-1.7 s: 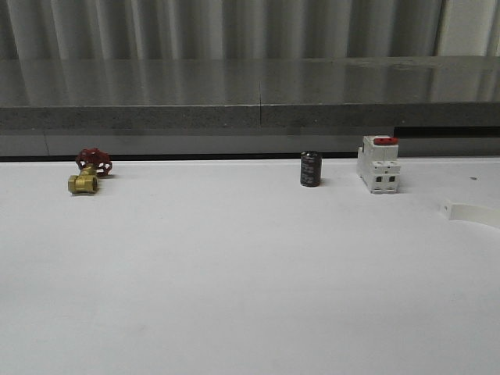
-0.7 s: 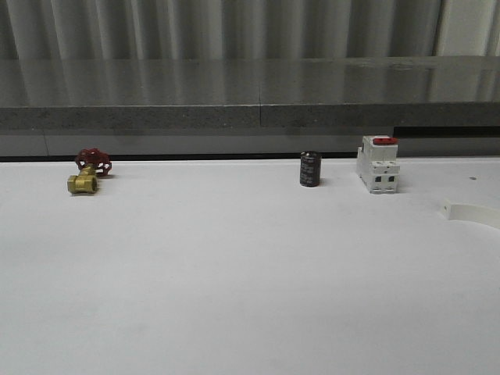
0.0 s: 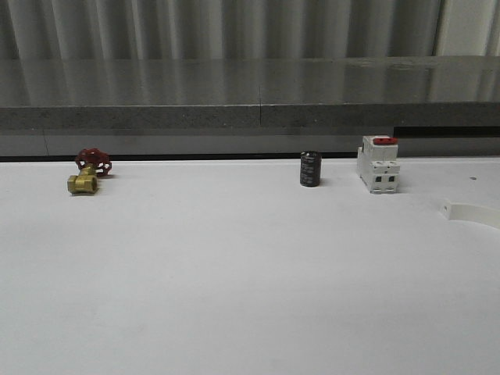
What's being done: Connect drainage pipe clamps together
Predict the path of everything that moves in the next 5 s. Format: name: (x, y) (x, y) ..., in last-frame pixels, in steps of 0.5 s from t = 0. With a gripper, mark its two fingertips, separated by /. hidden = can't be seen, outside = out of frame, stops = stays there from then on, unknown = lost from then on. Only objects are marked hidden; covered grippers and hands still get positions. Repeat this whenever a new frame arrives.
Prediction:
white half-ring pipe clamp: hidden hidden hidden hidden hidden hidden hidden hidden (31, 140) (84, 160) (120, 187)
robot's left gripper: outside outside outside outside outside outside outside outside outside (45, 135)/(59, 133) (111, 153)/(125, 151)

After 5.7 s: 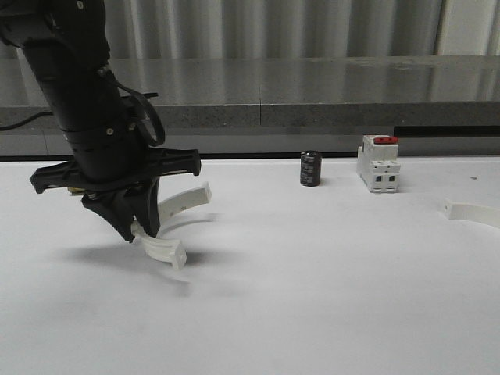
white half-ring pipe clamp: (169, 225) (169, 230) (168, 247) stops
robot's left gripper: (139, 216)/(152, 214) (137, 216)/(154, 214) (117, 219)/(176, 213) (71, 66)/(133, 60) outside outside stops

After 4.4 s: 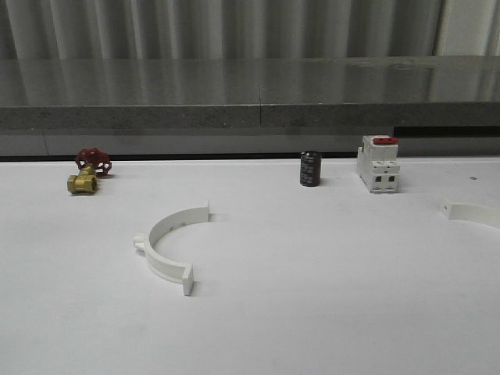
white half-ring pipe clamp: (492, 233) (492, 233) (492, 233) (492, 233) (492, 233) (492, 233) (492, 233) (492, 233) (492, 233) (491, 232) (454, 198)
robot's right gripper: outside outside outside outside outside outside outside outside outside outside (498, 217)/outside

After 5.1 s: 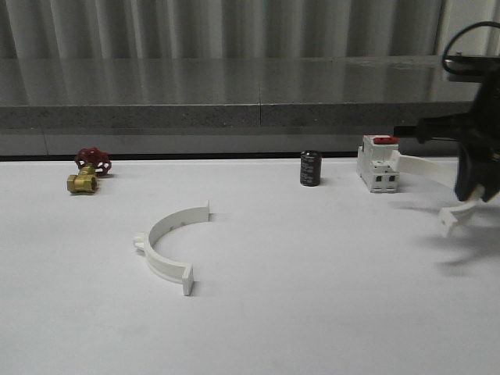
white half-ring pipe clamp: (445, 190) (333, 181) (257, 221) (262, 228) (264, 230) (264, 232) (256, 236) (250, 235) (244, 238) (240, 239) (238, 241)
robot's right gripper: (474, 203)/(493, 205) (359, 188)/(378, 191) (279, 222)/(297, 224) (281, 228)/(299, 230) (283, 231)/(302, 233) (287, 235)/(306, 238) (281, 240)/(300, 244) (272, 238)/(291, 241) (270, 242)/(288, 245) (263, 244)/(281, 247) (261, 246)/(279, 250)

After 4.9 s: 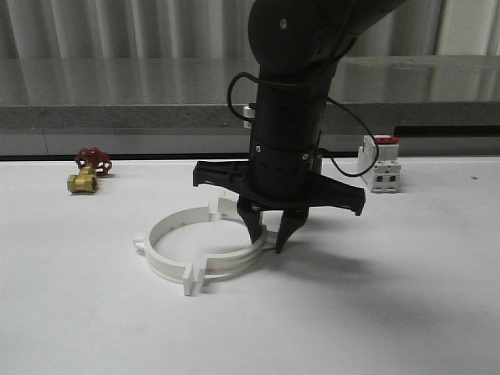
white half-ring pipe clamp: (238, 241) (237, 241) (234, 243) (233, 242) (232, 242) (232, 245) stops
robot's right gripper: (261, 246)/(279, 250) (260, 247)/(278, 251) (257, 249)/(276, 253) (257, 248)/(275, 252) (252, 246)/(270, 250) (253, 248)/(276, 253) (233, 241)/(289, 254) (228, 221)/(285, 230) (262, 123)/(318, 130) outside outside

